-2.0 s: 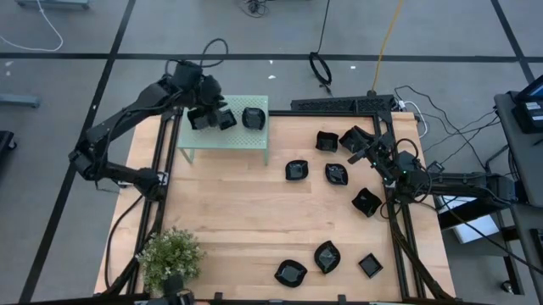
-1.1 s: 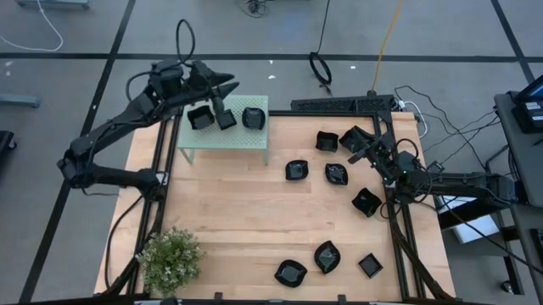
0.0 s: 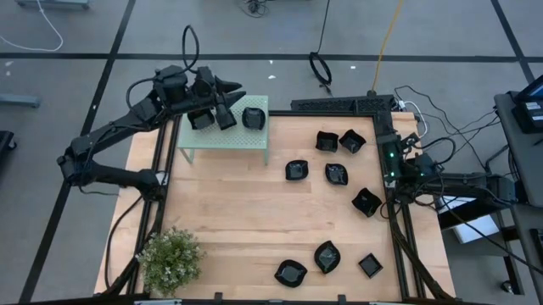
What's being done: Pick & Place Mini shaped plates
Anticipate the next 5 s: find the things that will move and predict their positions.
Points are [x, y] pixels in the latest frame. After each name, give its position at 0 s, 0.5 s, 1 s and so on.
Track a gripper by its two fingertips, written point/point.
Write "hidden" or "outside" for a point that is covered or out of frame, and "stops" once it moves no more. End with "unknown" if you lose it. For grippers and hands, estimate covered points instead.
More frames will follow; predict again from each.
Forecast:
black leaf-shaped plate: [296, 169] [296, 169] [296, 169] [296, 169] [296, 169] [296, 169] [297, 168] [299, 148] [285, 121] [269, 111] [267, 105]
robot's left gripper: [242, 86]/[246, 92] [242, 86]/[246, 92] [242, 86]/[246, 92] [242, 86]/[246, 93] [242, 93]/[245, 100] [242, 94]/[245, 100] [242, 94]/[245, 100] [242, 94]/[245, 100] [242, 94]/[245, 100] [237, 92]/[239, 98] [230, 90]/[233, 96]
robot's right gripper: [382, 114]/[382, 115] [376, 109]/[376, 109] [333, 114]/[335, 111] [300, 148]/[303, 140] [295, 183]/[295, 175] [290, 182]/[290, 174] [291, 177]/[291, 175] [291, 156]/[291, 156] [279, 119]/[279, 119] [269, 114]/[269, 114] [260, 118]/[260, 118]

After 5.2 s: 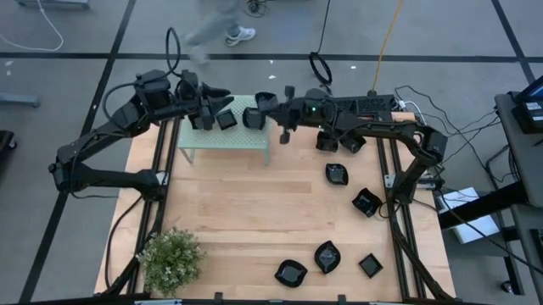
black leaf-shaped plate: [266, 103] [264, 108] [260, 104] [257, 110] [261, 104] [263, 104] [279, 125] [291, 144] [293, 153] [296, 162] [296, 164]
robot's right gripper: [263, 110]/[263, 110] [261, 115]/[261, 115] [256, 112]/[256, 112] [256, 118]/[256, 117] [255, 104]/[255, 104] [256, 95]/[256, 95] [269, 116]/[269, 116] [292, 153]/[292, 153] [289, 160]/[290, 159] [288, 156]/[293, 153] [301, 156]/[307, 155]

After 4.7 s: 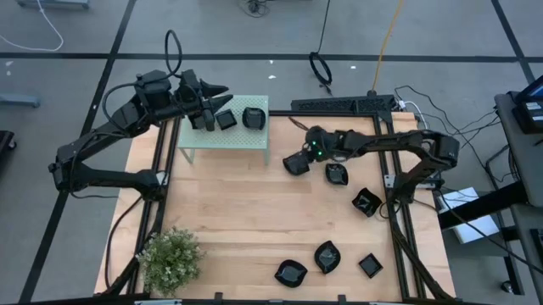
black leaf-shaped plate: [296, 164] [296, 164] [295, 162] [291, 147] [288, 133] [265, 97] [255, 106] [253, 109] [251, 112] [249, 116] [249, 121]
robot's right gripper: [299, 155]/[305, 153] [301, 160]/[306, 158] [303, 161]/[304, 160] [299, 161]/[299, 161] [299, 128]/[299, 128] [277, 96]/[277, 96] [266, 106]/[266, 106] [265, 112]/[265, 112] [263, 111]/[264, 111] [257, 113]/[259, 113] [258, 119]/[260, 119]

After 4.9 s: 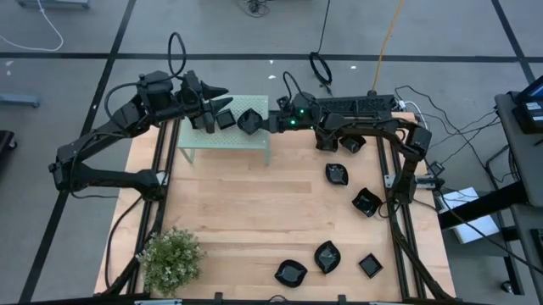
black leaf-shaped plate: [336, 174] [336, 174] [336, 174] [343, 176] [336, 175] [338, 176] [330, 172] [311, 148] [291, 125] [273, 106] [261, 104]
robot's right gripper: [255, 121]/[257, 121] [285, 132]/[288, 129] [335, 165]/[339, 161] [347, 179]/[352, 176] [340, 173]/[345, 171] [340, 177]/[344, 177] [337, 175]/[338, 175] [318, 163]/[318, 163] [305, 121]/[305, 121] [276, 109]/[276, 109] [267, 114]/[267, 114]

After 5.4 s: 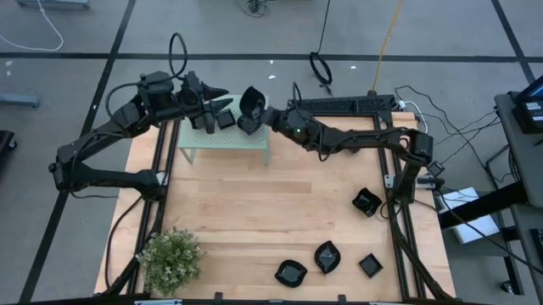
black leaf-shaped plate: [252, 103] [254, 110] [251, 114] [250, 114] [250, 117] stops
black star-shaped plate: [367, 202] [367, 202] [367, 202] [367, 202] [367, 202] [367, 202] [367, 202] [367, 202] [364, 203] [360, 204] [351, 204]
robot's left gripper: [229, 92]/[232, 99] [229, 92]/[232, 99] [229, 92]/[232, 99] [228, 90]/[231, 97] [228, 90]/[231, 97] [228, 91]/[231, 99] [228, 91]/[231, 98] [228, 90]/[231, 99] [225, 82]/[230, 90] stops
robot's right gripper: [262, 107]/[262, 107] [266, 113]/[266, 113] [261, 119]/[261, 119] [260, 118]/[260, 118] [258, 117]/[261, 119] [266, 140]/[269, 139] [322, 182]/[326, 179] [343, 215]/[349, 210] [354, 215]/[361, 210] [357, 215]/[361, 213] [339, 210]/[339, 210]

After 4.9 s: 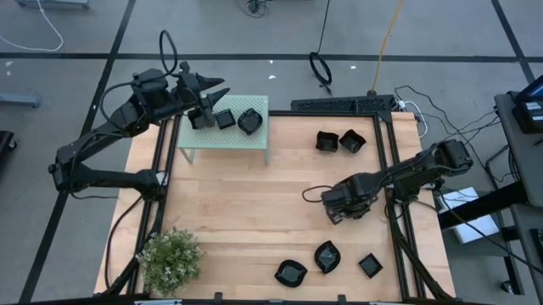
black star-shaped plate: [357, 205] [324, 199] [291, 192] [264, 188] [260, 193] [260, 194] [260, 194] [260, 194] [259, 194] [259, 195] [236, 140]
robot's left gripper: [225, 80]/[229, 88] [225, 81]/[230, 89] [226, 86]/[230, 94] [226, 86]/[229, 95] [223, 105]/[226, 112] [240, 143]/[243, 149] [245, 171]/[249, 176] [249, 182]/[253, 188] [249, 186]/[253, 192] [253, 190]/[253, 190] [239, 137]/[239, 138]
robot's right gripper: [346, 214]/[346, 214] [296, 189]/[296, 189] [263, 189]/[263, 189] [262, 197]/[262, 195] [267, 197]/[268, 191] [298, 185]/[299, 179] [321, 183]/[321, 178] [327, 184]/[327, 179] [327, 184]/[327, 179] [326, 182]/[325, 178] [324, 180]/[324, 175]

